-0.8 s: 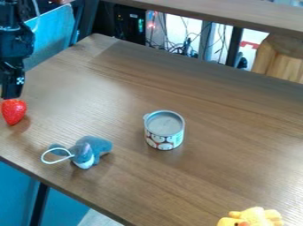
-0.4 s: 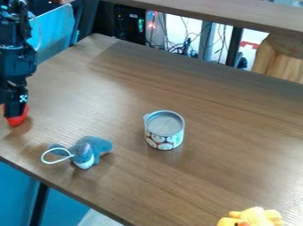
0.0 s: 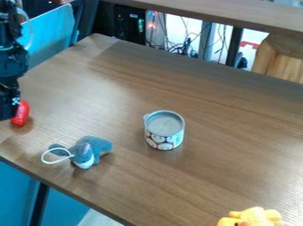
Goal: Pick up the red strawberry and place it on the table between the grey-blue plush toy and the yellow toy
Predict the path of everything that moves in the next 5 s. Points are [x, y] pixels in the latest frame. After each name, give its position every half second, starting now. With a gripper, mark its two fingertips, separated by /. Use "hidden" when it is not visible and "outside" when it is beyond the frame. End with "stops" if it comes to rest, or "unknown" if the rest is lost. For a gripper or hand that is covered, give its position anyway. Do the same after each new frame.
red strawberry: [18, 113] [18, 112] [18, 112] [20, 110] [22, 112] [26, 110] [36, 88] [87, 124] [124, 167] [145, 180] [152, 178]
black robot gripper: [7, 119]/[0, 108] [16, 123]/[0, 118] [24, 127]/[0, 128] [35, 126]/[5, 127] [38, 124]/[10, 124] [42, 120]/[15, 119] [52, 101]/[27, 93] [103, 142]/[80, 128] [136, 188]/[117, 167] [155, 202]/[138, 180] [163, 201]/[145, 178]

